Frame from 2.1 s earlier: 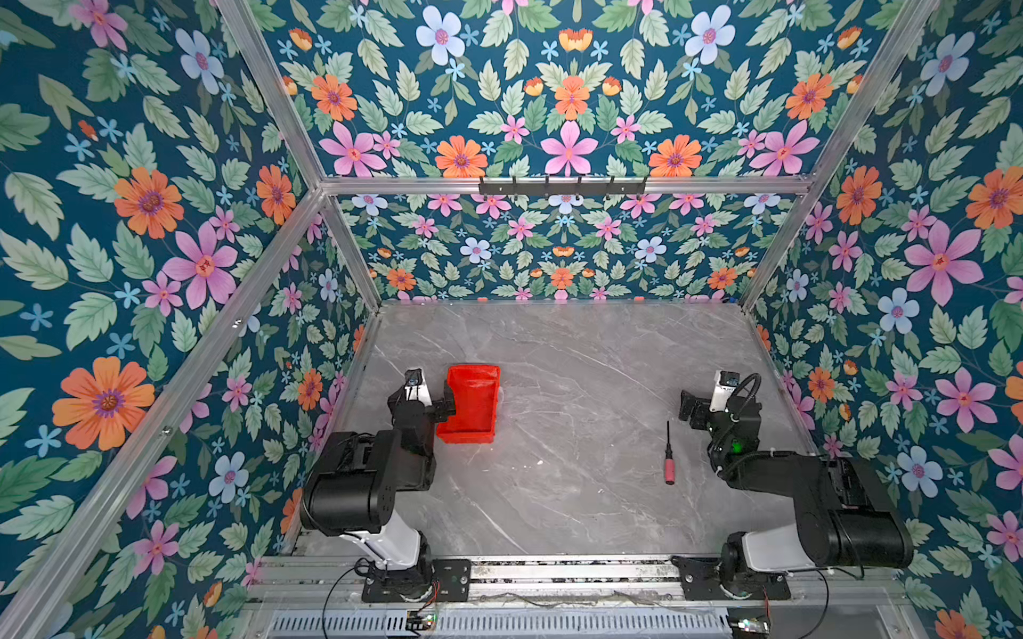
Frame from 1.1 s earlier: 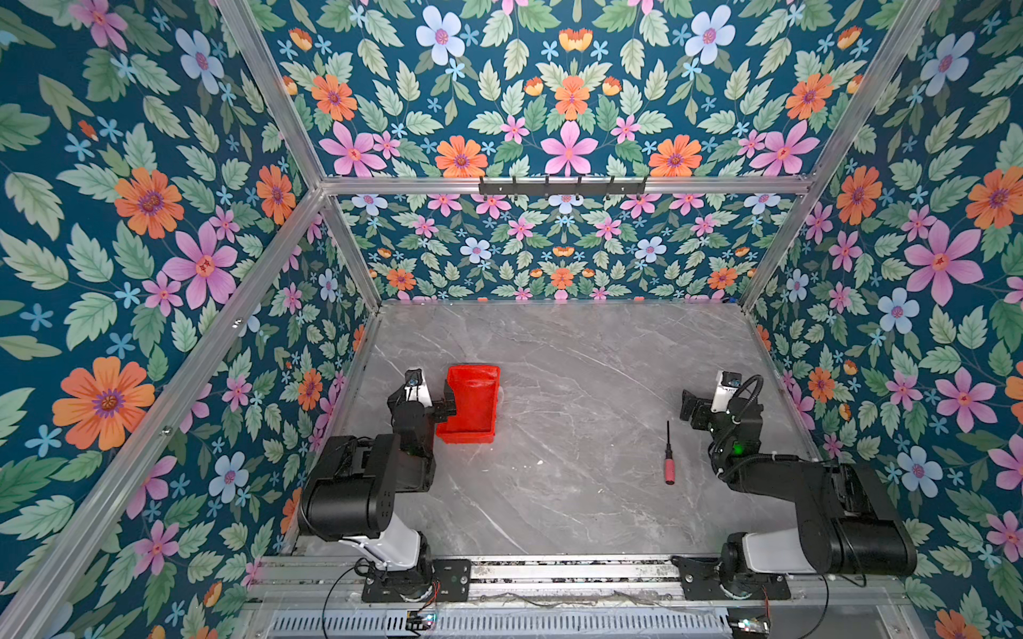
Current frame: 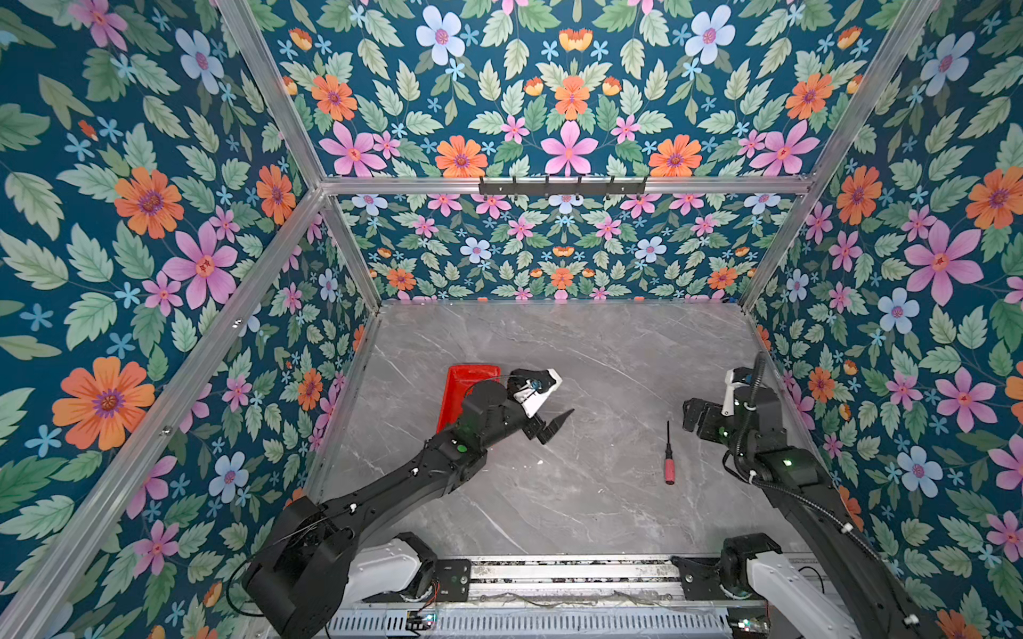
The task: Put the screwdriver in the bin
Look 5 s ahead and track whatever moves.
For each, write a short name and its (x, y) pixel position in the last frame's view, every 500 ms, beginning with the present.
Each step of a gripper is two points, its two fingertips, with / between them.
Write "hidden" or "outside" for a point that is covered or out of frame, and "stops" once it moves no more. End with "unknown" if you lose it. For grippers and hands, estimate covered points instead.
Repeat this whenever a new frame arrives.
screwdriver with pink-red handle: (668, 455) (668, 455) (668, 455) (668, 455) (667, 438) (666, 421) (659, 404) (630, 386) (618, 378) (613, 378) (586, 376)
left gripper: (574, 409)/(548, 393) (601, 449)/(577, 428) (603, 457)/(579, 435) (604, 457)/(580, 435) (606, 441)/(582, 420) (609, 426)/(584, 405) (611, 411)/(586, 392) (612, 399)/(592, 385) (613, 398)/(602, 389) (613, 397)/(607, 391) (587, 394)/(582, 389)
right gripper: (683, 427)/(686, 403) (657, 430)/(667, 407) (651, 439)/(667, 423) (659, 446)/(675, 438) (660, 431)/(672, 423) (662, 417)/(669, 409) (657, 402)/(660, 394) (627, 384)/(629, 376) (616, 374)/(618, 367) (611, 373)/(613, 367) (594, 381)/(601, 369)

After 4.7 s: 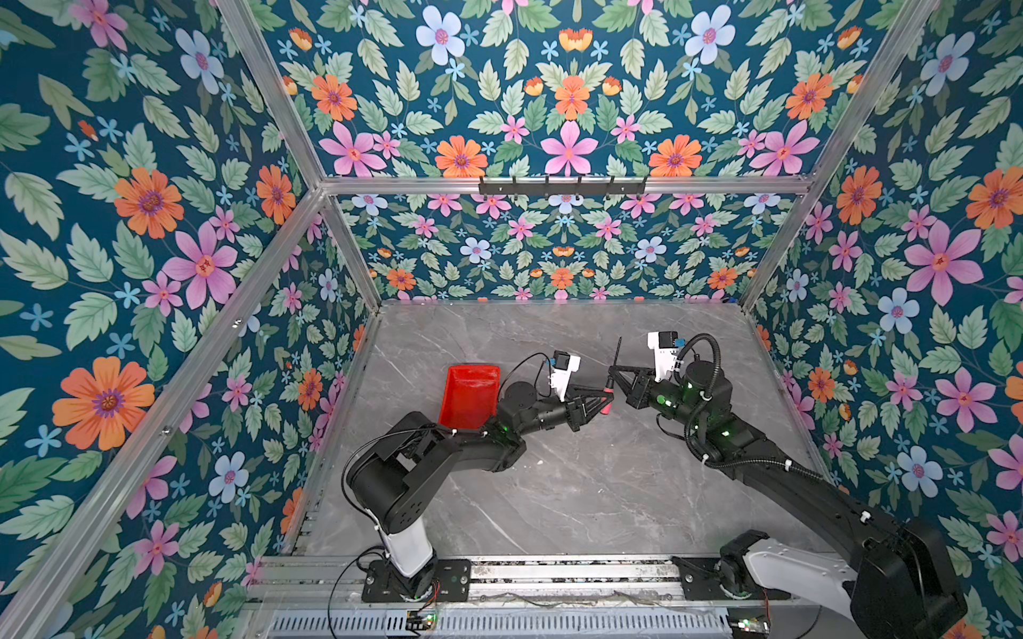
screwdriver with pink-red handle: (612, 379) (568, 374) (524, 369) (497, 366) hidden hidden (471, 403) stops
left gripper: (612, 396)/(607, 391) (570, 392)/(565, 387) (529, 389)/(523, 383) (497, 396)/(489, 390) (483, 415)/(472, 410) (480, 417)/(465, 411) (487, 399)/(464, 393) (478, 389)/(463, 377) (455, 409)/(447, 388) (443, 415)/(434, 392) (446, 408)/(439, 384)
right gripper: (611, 374)/(612, 367) (583, 386)/(594, 370) (555, 398)/(575, 372) (534, 408)/(559, 375) (524, 413)/(550, 379) (525, 416)/(550, 381) (544, 407)/(571, 375) (609, 396)/(626, 368) (674, 409)/(674, 380) (679, 419)/(683, 393) (672, 420)/(674, 395)

